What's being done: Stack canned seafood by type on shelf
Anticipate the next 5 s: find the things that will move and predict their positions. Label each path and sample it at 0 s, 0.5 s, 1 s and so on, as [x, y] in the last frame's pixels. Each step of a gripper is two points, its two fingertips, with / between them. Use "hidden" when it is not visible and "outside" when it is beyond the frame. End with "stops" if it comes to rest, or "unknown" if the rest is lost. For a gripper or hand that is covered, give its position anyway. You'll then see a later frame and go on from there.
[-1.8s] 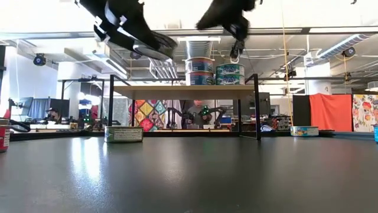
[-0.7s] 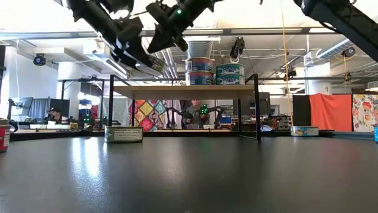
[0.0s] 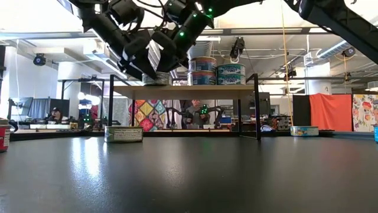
olive-green tuna can: [157, 79] [157, 79] [157, 80] [157, 80] [167, 83] [174, 86] stops
left gripper: [156, 79]/[145, 82] [148, 61]/[141, 69] [149, 72]/[142, 76] [154, 64]/[152, 64] [164, 75]/[162, 75] [171, 82]/[169, 82] [173, 82]/[171, 82] [163, 37]/[160, 37] [130, 59]/[127, 59] [118, 105]/[116, 105] [121, 107]/[119, 108]
right gripper: [157, 73]/[159, 74] [156, 72]/[159, 73] [157, 49]/[159, 50] [167, 28]/[169, 30] [177, 19]/[180, 21] [184, 13]/[187, 15] [185, 14]/[188, 16] [185, 11]/[187, 12] outside outside [214, 18]/[219, 21]

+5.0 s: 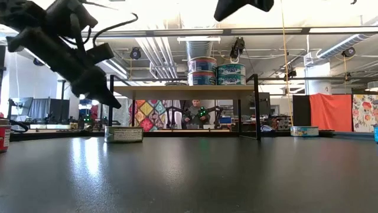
olive-green albacore tuna can: [124, 134] [131, 135] [135, 136] [136, 136] [136, 136] [138, 136] [140, 137] [148, 137] [150, 137] [149, 137] [150, 128]
left gripper: [121, 107]/[119, 108] [126, 124]/[123, 124] [115, 117]/[113, 117] [83, 127]/[89, 125] [88, 137]/[107, 132] [99, 141]/[119, 133] [110, 143]/[128, 133] [110, 140]/[126, 136] [124, 146]/[138, 137] [149, 147]/[151, 137] [154, 136]/[149, 130]
right gripper: [214, 18]/[219, 21] [215, 23]/[219, 26] [203, 30]/[208, 34] [183, 65]/[188, 68] [172, 96]/[187, 100] [167, 119]/[185, 119] [163, 140]/[181, 136] [176, 145]/[189, 138] [177, 148]/[189, 141] [174, 149]/[186, 144] [171, 139]/[184, 135]

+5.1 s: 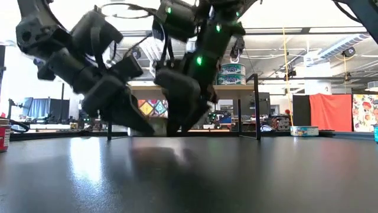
olive-green albacore tuna can: [150, 126] [145, 56] [154, 35] [157, 57] [166, 67] [172, 74] [174, 76] [175, 77] stops
left gripper: [154, 134]/[148, 128] [148, 57]/[131, 63] [159, 34]/[142, 42] [164, 56]/[147, 60] [173, 67]/[156, 71] [179, 75]/[162, 79] [180, 78]/[163, 82] [181, 80]/[163, 83] [180, 80]/[164, 82] [177, 77]/[165, 81] [172, 69]/[162, 72]
right gripper: [170, 136]/[184, 133] [159, 55]/[169, 61] [178, 32]/[182, 34] [173, 36]/[175, 37] [173, 49]/[175, 51] [174, 61]/[176, 63] [176, 68]/[178, 69] [177, 70]/[179, 71] stops

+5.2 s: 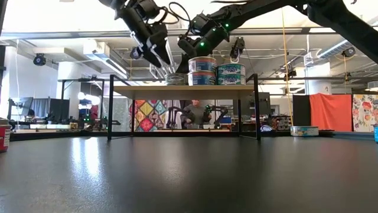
left gripper: [169, 64]/[161, 67] [170, 66]/[160, 69] [168, 69]/[157, 72] [166, 72]/[154, 75] [164, 76]/[151, 79] [162, 86]/[149, 87] [163, 88]/[149, 88] [163, 87]/[151, 88] [163, 87]/[151, 87] [160, 85]/[149, 86] [161, 82]/[150, 84]
right gripper: [175, 73]/[178, 74] [175, 65]/[178, 67] [181, 67]/[183, 68] [186, 68]/[188, 69] [190, 69]/[192, 71] [189, 70]/[192, 71] [187, 72]/[189, 73] [184, 73]/[186, 74] [182, 74]/[184, 75] [181, 73]/[183, 75] [180, 69]/[183, 70]

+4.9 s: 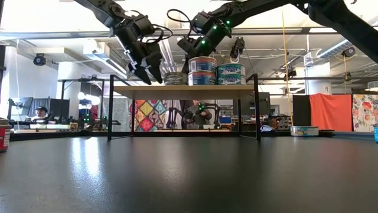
blue and yellow yellowfin tuna can: [377, 134] [377, 134] [377, 134] [377, 134] [377, 134] [377, 134] [330, 136] [257, 138] [247, 138] [237, 138] [224, 138]
left gripper: [161, 83]/[151, 85] [159, 78]/[149, 81] [149, 57]/[142, 67] [154, 34]/[149, 47] [155, 32]/[154, 48] [150, 38]/[150, 54] [133, 62]/[133, 71] [121, 96]/[123, 95] [132, 113]/[145, 111] [144, 129]/[164, 125] [158, 135]/[171, 130]
right gripper: [181, 73]/[183, 75] [180, 49]/[182, 50] outside outside [309, 55]/[312, 55] [311, 101]/[316, 101] [302, 117]/[308, 117] [298, 110]/[302, 110] [284, 131]/[288, 131] [271, 148]/[275, 147] [259, 147]/[263, 147]

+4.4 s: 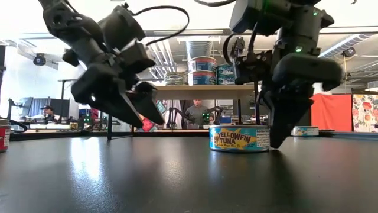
blue and yellow yellowfin tuna can: [240, 138] [226, 138] [213, 138] [208, 138] [208, 124] [193, 81] [161, 58] [158, 67] [163, 79] [166, 79] [166, 79]
left gripper: [141, 127]/[163, 124] [155, 134]/[170, 129] [170, 141]/[176, 134] [195, 145]/[189, 138] [211, 127]/[191, 129] [197, 80]/[175, 93] [167, 56]/[150, 66] [164, 67]/[147, 72] [171, 79]/[153, 82] stops
right gripper: [273, 148]/[278, 147] [261, 147]/[266, 147] [249, 147]/[254, 147] [242, 147]/[246, 147] [238, 129]/[243, 130] [222, 77]/[228, 79] [175, 14]/[180, 18] [160, 29]/[163, 31] [161, 54]/[164, 56] [163, 66]/[166, 67] [163, 71]/[165, 72]

